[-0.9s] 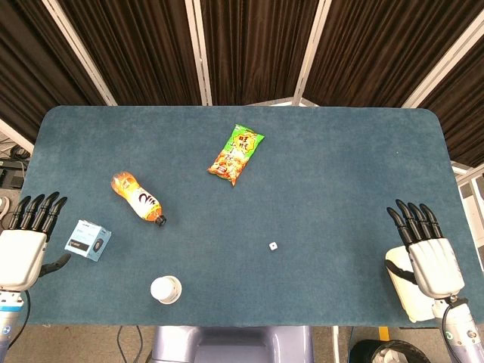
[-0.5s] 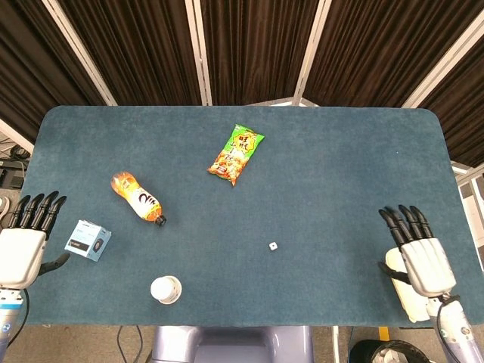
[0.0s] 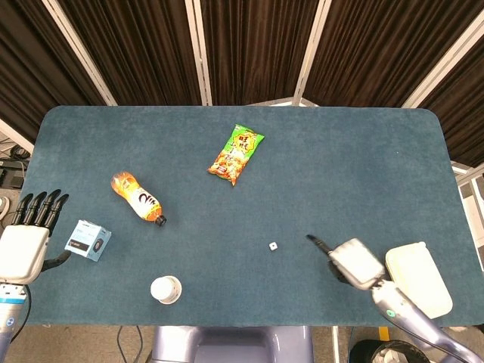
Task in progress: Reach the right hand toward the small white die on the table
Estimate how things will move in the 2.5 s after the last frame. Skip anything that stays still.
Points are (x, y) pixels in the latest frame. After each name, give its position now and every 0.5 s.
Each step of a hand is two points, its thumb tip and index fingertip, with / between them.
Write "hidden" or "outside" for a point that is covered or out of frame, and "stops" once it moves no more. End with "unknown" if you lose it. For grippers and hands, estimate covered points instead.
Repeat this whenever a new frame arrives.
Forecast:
right robot hand: (330, 262)/(307, 236) (306, 268)/(281, 244) (298, 267)/(273, 244) (298, 268)/(274, 245) (306, 263)/(284, 239) (315, 251)/(294, 226)

